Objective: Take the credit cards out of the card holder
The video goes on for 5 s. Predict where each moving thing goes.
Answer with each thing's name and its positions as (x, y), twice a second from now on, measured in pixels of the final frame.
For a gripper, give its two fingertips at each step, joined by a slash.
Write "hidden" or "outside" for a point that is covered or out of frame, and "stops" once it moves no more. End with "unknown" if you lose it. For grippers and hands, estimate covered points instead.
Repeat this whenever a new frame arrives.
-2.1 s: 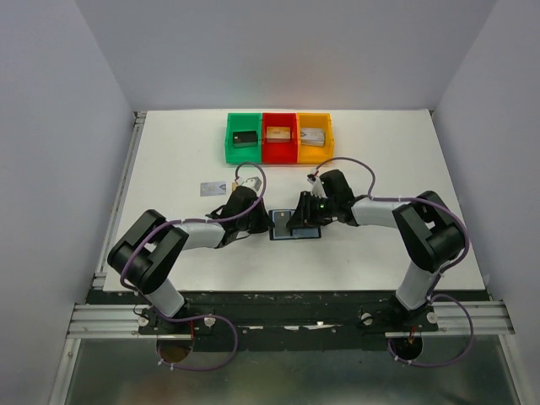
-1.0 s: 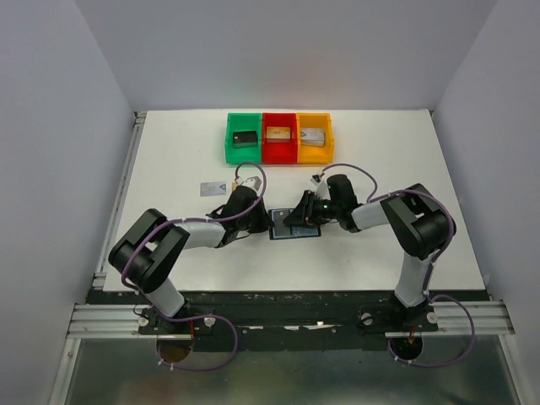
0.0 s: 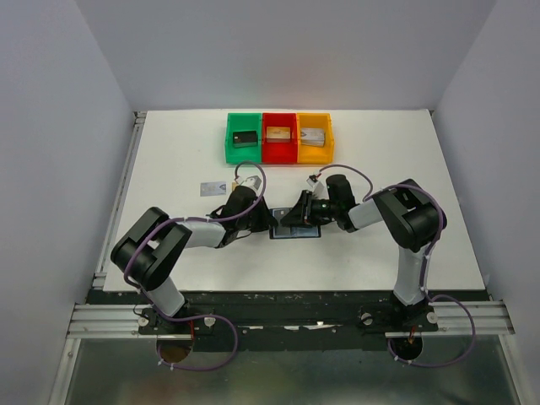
black credit card: (283, 222) (283, 222) (283, 224) (283, 224) (285, 223) (288, 222) (290, 221) (291, 222) (294, 222) (297, 223) (302, 223)
robot's right gripper: (281, 222)/(284, 225) (281, 223)/(284, 225) (282, 224)/(286, 226) (286, 224)/(289, 226) (285, 224)/(288, 226) (283, 222)/(286, 225) (285, 224)/(288, 227) (287, 224)/(290, 226) (289, 224)/(292, 226) (293, 225)/(296, 226) (299, 224)/(301, 225)

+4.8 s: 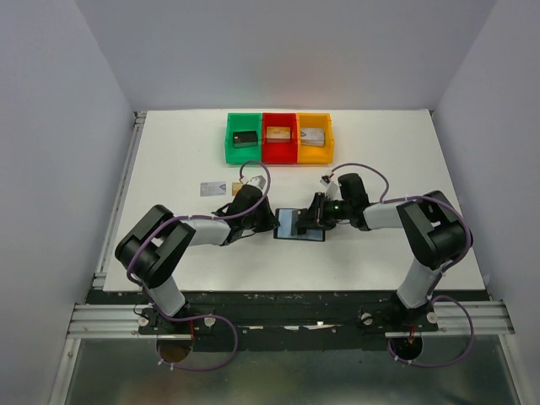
black credit card: (300, 223) (305, 224) (312, 218) (326, 211) (327, 215) (317, 226) (306, 240) (301, 243) stops
robot's left gripper: (279, 223)/(279, 223) (278, 224)/(278, 224) (277, 224)/(277, 224) (282, 235)/(282, 235) (275, 219)/(298, 222) (265, 194)/(278, 205) (286, 216)/(285, 229) (290, 230)/(289, 236) (290, 234)/(290, 235) (291, 234)/(291, 237) (294, 238)/(294, 238)
robot's right gripper: (297, 225)/(299, 225) (302, 226)/(302, 226) (315, 222)/(315, 222) (329, 208)/(329, 208) (338, 211)/(338, 211) (317, 226)/(317, 226) (308, 243)/(308, 243) (303, 246)/(303, 246) stops

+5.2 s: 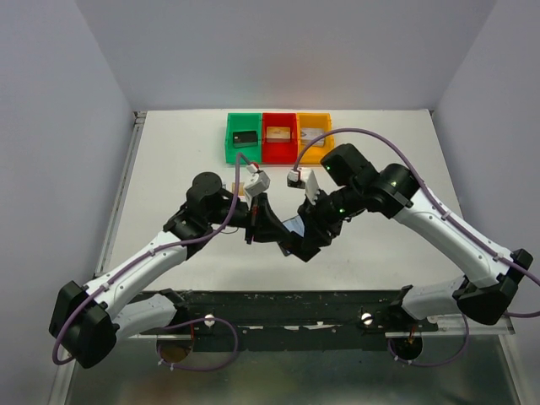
black credit card: (301, 245) (277, 196) (272, 186) (275, 184) (276, 187) (277, 189) stops
robot's left gripper: (292, 237)/(292, 237) (269, 190)/(269, 190) (263, 181)/(263, 181) (269, 177)/(269, 177) (269, 181)/(269, 181) (269, 183)/(270, 182) (267, 183)/(273, 179) (261, 187)/(271, 182) (251, 173)/(265, 166) (247, 204)/(272, 197) (230, 218)/(254, 209)
robot's right gripper: (303, 248)/(307, 237) (338, 196)/(359, 186) (320, 214)/(338, 207) (314, 218)/(331, 210) (311, 220)/(328, 213) (309, 221)/(327, 214) (309, 222)/(326, 214) (309, 222)/(326, 214) (319, 215)/(338, 212) (326, 219)/(343, 219) (323, 216)/(337, 216)

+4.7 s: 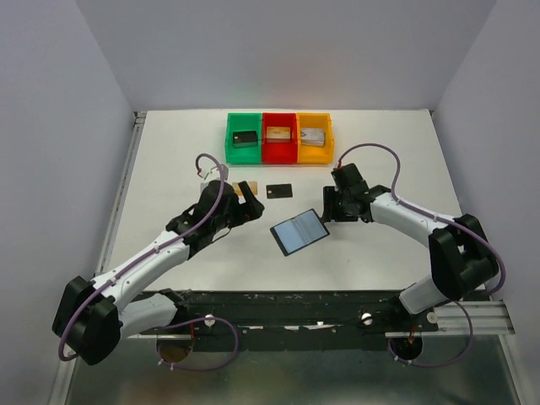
robot's left gripper: (238, 215)/(263, 206) (229, 225)/(253, 217) (253, 220)/(273, 218) (286, 222)/(298, 221) (297, 223)/(309, 224) (297, 227)/(309, 229) (297, 228)/(309, 229) (293, 226)/(306, 228) (290, 225)/(303, 226) stops
robot's right gripper: (324, 218)/(340, 218) (324, 215)/(333, 215) (327, 221)/(327, 221) (321, 223)/(321, 223) stops

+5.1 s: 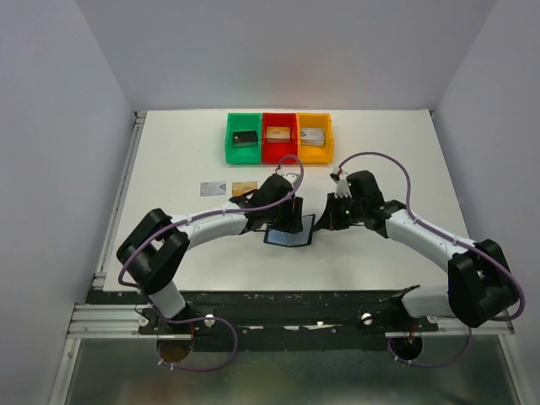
robot's left gripper: (287, 226)/(303, 229) (280, 224)/(294, 227) (271, 224)/(286, 226) (282, 213)/(285, 213) (285, 219)/(285, 219) (282, 224)/(282, 224) (278, 226)/(278, 226) stops
robot's right gripper: (318, 225)/(318, 225) (320, 225)/(320, 225) (323, 224)/(330, 223) (315, 210)/(320, 210) (297, 225)/(302, 225) (294, 229)/(299, 230) (292, 229)/(298, 231) (290, 226)/(295, 228) (289, 227)/(294, 228) (287, 227)/(291, 229) (285, 227)/(289, 229)

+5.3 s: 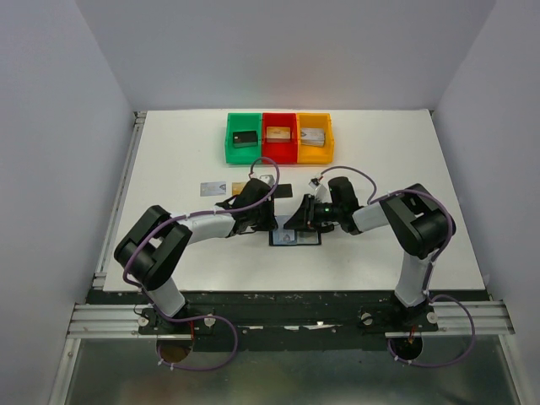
silver credit card: (286, 230) (286, 231) (287, 232) (288, 232) (289, 232) (290, 232) (293, 233) (295, 233) (297, 232) stops
robot's right gripper: (284, 227)/(288, 229) (284, 229)/(288, 231) (286, 230)/(289, 231) (287, 230)/(290, 231) (289, 230)/(292, 231) (291, 230)/(294, 231) (289, 231)/(293, 232) (288, 232)/(291, 234) (292, 231)/(294, 233) (294, 231)/(297, 232) (299, 232)/(301, 233)

